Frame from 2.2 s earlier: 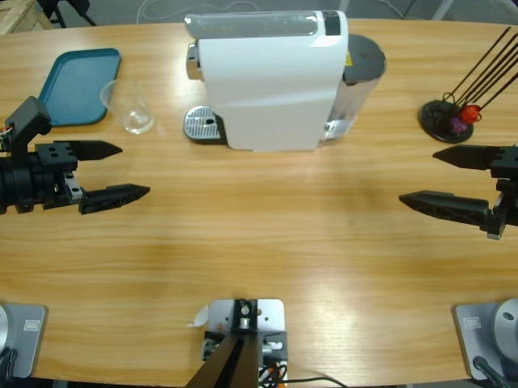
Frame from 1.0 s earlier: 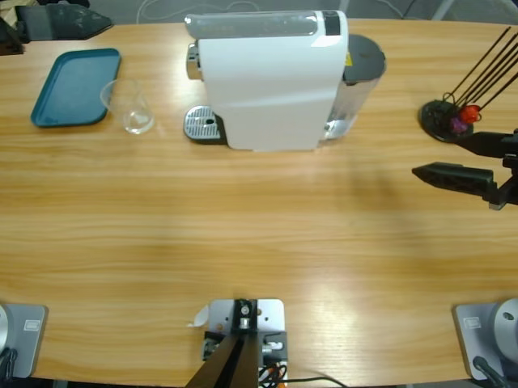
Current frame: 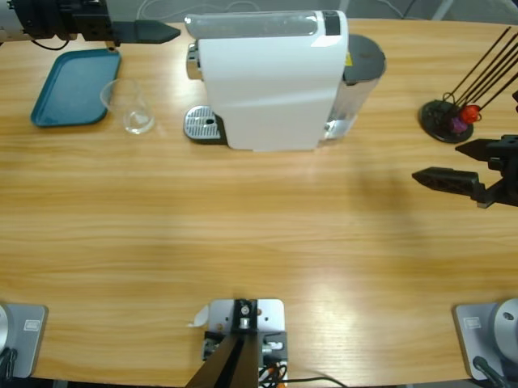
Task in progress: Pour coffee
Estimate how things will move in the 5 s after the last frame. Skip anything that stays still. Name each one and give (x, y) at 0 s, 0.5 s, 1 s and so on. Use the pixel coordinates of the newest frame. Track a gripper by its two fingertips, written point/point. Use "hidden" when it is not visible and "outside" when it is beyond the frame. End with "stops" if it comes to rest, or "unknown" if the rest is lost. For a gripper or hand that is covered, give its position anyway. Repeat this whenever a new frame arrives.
silver coffee machine lever: (251, 25) (251, 25) (251, 25) (251, 25) (251, 25) (303, 8) (315, 3) stops
left gripper: (172, 0)/(181, 32) (180, 0)/(185, 20) (180, 0)/(184, 18) (183, 0)/(185, 27) (192, 0)/(190, 31) outside outside outside outside (0, 40)/(22, 70) (0, 53)/(28, 83)
right gripper: (455, 148)/(411, 175) (455, 148)/(411, 175) (455, 148)/(411, 175) (455, 148)/(411, 175) (455, 148)/(411, 175) (455, 148)/(411, 175) (455, 148)/(411, 175) (455, 147)/(411, 174) (471, 128)/(428, 151) (498, 95)/(456, 112) (474, 98)/(448, 112)

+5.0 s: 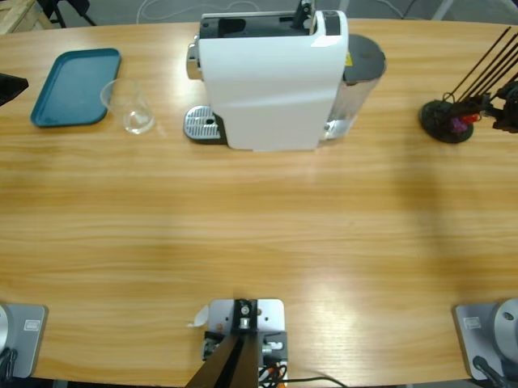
left gripper: (0, 53)/(28, 83) (0, 54)/(30, 84) (0, 55)/(32, 85) (0, 56)/(33, 86) (0, 57)/(33, 87) (0, 58)/(34, 88) (0, 59)/(35, 89) (0, 59)/(37, 89) (0, 59)/(37, 89) (0, 60)/(38, 90) (0, 63)/(39, 93)
right gripper: (474, 98)/(448, 112) (472, 101)/(450, 114) (473, 101)/(456, 113) (489, 90)/(475, 102) (505, 79)/(493, 91) (513, 73)/(501, 86) (485, 90)/(466, 102) (472, 100)/(451, 111) (471, 103)/(452, 113) stops

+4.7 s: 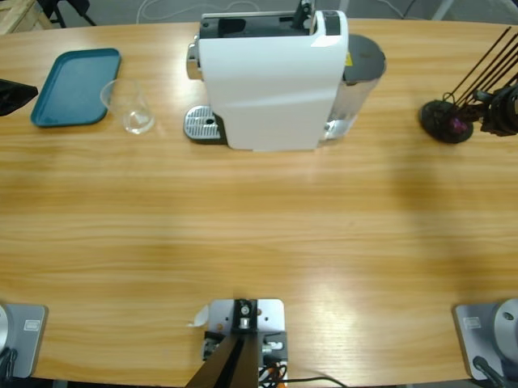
red coffee capsule: (469, 114) (469, 114) (469, 113) (485, 98) hidden hidden (273, 52) (204, 31) (201, 10) (213, 9) (220, 10)
left gripper: (0, 61)/(38, 91) (0, 65)/(40, 95) (0, 69)/(42, 98) (0, 69)/(42, 98) (0, 69)/(42, 98) (0, 61)/(42, 90) (0, 49)/(43, 78) (0, 46)/(44, 74) (0, 42)/(40, 70) stops
right gripper: (471, 105)/(455, 115) (469, 105)/(456, 114) (467, 105)/(456, 114) (482, 93)/(471, 102) outside outside (274, 44)/(273, 78) (210, 22)/(213, 53) (208, 5)/(211, 27) (220, 6)/(222, 28) (226, 6)/(227, 28)

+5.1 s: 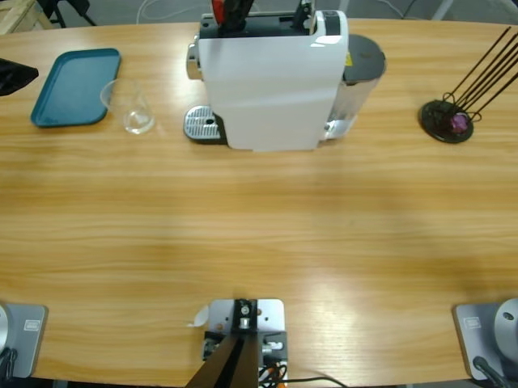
silver coffee machine lever: (313, 3) (313, 3) (313, 3) (313, 3) (311, 3) (308, 3) (301, 2) (278, 2) (262, 9) (253, 16) (252, 21)
left gripper: (0, 44)/(39, 73) (0, 45)/(40, 74) (0, 46)/(40, 74) (0, 60)/(25, 89) (0, 72)/(22, 100) (0, 81)/(27, 110) (0, 89)/(32, 119) (0, 91)/(33, 121) (0, 93)/(34, 123) (0, 94)/(31, 124) (0, 95)/(29, 125)

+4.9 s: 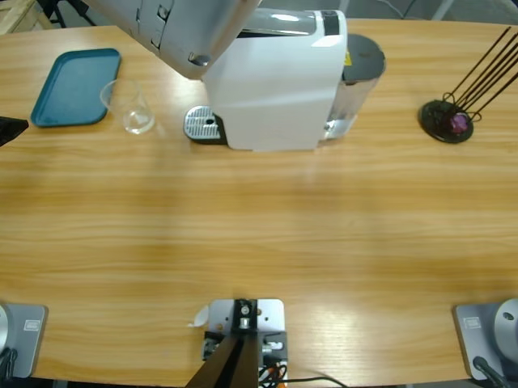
clear glass cup: (128, 106) (128, 106) (128, 106) (128, 106) (128, 106) (128, 106) (128, 106) (139, 112) (162, 100) (185, 99) (194, 105)
left gripper: (0, 94)/(29, 124) (0, 99)/(28, 129) (1, 98)/(39, 124) (30, 99)/(73, 120) (82, 101)/(122, 115) (102, 98)/(137, 111) (123, 95)/(151, 106) (132, 102)/(161, 114) (155, 90)/(183, 107) (180, 86)/(205, 105) (189, 94)/(214, 115)
right gripper: outside outside outside (387, 95)/(340, 163) (452, 163)/(409, 223) (454, 163)/(410, 219) (455, 164)/(410, 216) (455, 164)/(411, 216) (462, 160)/(418, 213) (473, 158)/(430, 210) (483, 157)/(440, 209)

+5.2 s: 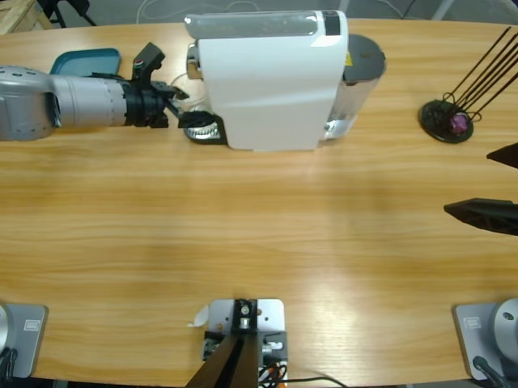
left gripper: (190, 96)/(216, 119) (178, 112)/(206, 137) (74, 119)/(106, 152) (49, 122)/(83, 155) (51, 128)/(86, 159) (55, 124)/(91, 154) (57, 122)/(92, 152) (57, 122)/(92, 152) (57, 122)/(92, 152) (56, 122)/(93, 153) (47, 113)/(84, 145)
right gripper: (486, 156)/(444, 208) (484, 159)/(442, 211) (458, 104)/(418, 142) (409, 15)/(389, 33) (344, 0)/(338, 4) (327, 0)/(322, 5) (329, 5)/(326, 12) (340, 1)/(336, 8) (346, 3)/(340, 12) (412, 42)/(374, 78) (467, 116)/(427, 172)

